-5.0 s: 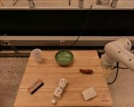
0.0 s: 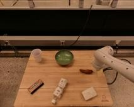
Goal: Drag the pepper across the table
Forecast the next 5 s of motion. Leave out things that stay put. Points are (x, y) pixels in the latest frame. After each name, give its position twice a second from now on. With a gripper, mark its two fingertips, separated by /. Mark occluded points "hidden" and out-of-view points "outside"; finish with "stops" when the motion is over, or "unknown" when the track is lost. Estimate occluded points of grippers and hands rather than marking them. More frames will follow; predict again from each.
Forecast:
robot's right gripper: (98, 78)/(89, 66) (98, 78)/(89, 67) (98, 78)/(89, 68) (98, 78)/(88, 68) (98, 78)/(87, 69) (98, 78)/(86, 69) (97, 77)/(85, 70) (96, 77)/(85, 70) stops

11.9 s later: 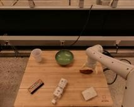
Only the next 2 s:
robot's right gripper: (95, 76)/(82, 71) (95, 75)/(82, 71) (94, 78)/(81, 72) (92, 78)/(81, 71) (91, 79)/(81, 71)

